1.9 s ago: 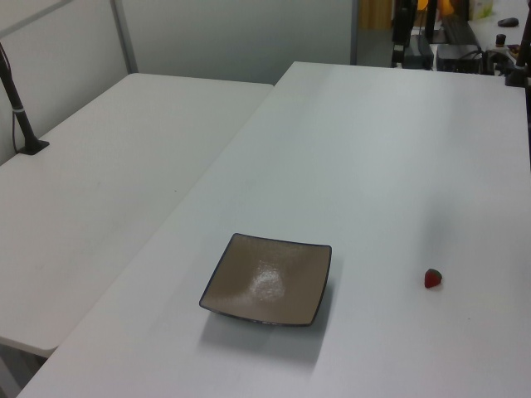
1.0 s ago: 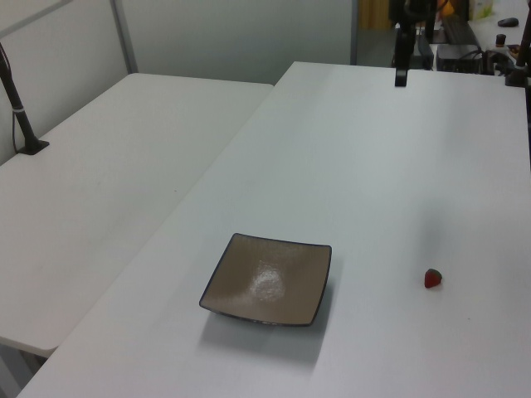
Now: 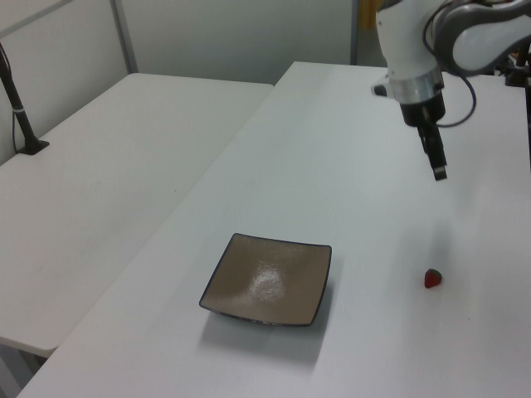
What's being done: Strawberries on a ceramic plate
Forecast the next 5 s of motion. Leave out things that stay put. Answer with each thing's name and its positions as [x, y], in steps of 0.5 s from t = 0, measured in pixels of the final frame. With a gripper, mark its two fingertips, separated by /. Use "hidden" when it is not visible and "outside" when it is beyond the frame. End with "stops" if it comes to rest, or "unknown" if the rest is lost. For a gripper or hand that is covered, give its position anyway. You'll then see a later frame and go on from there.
red strawberry: [433, 279] [433, 279] [433, 279] [433, 279] [433, 279] [431, 279] [426, 279] [398, 257] [358, 213] [327, 180] [296, 179]
gripper: [433, 156]/[441, 179] [447, 198]/[466, 224] [439, 229]/[461, 257] [432, 248]/[454, 276] [432, 267]/[453, 293] [437, 278]/[445, 288] [431, 279]/[439, 288] [409, 264]/[416, 274] [358, 215]/[362, 224] [332, 183]/[334, 191] [307, 185]/[306, 192]

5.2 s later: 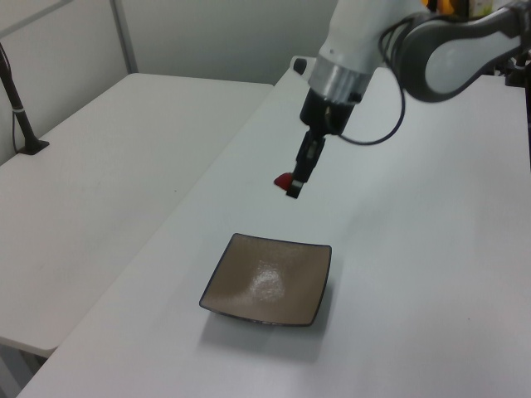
red strawberry: [285, 182] [266, 218] [263, 246] [264, 264] [260, 272] [258, 283] stops
gripper: [292, 191]/[290, 197] [272, 227]/[268, 233] [270, 256]/[267, 263] [268, 273]/[265, 279] [270, 274]/[264, 284] [276, 265]/[264, 286] [277, 266]/[265, 286] [287, 210]/[275, 228] [354, 125]/[340, 144] [398, 83]/[381, 102] [396, 76]/[384, 94]

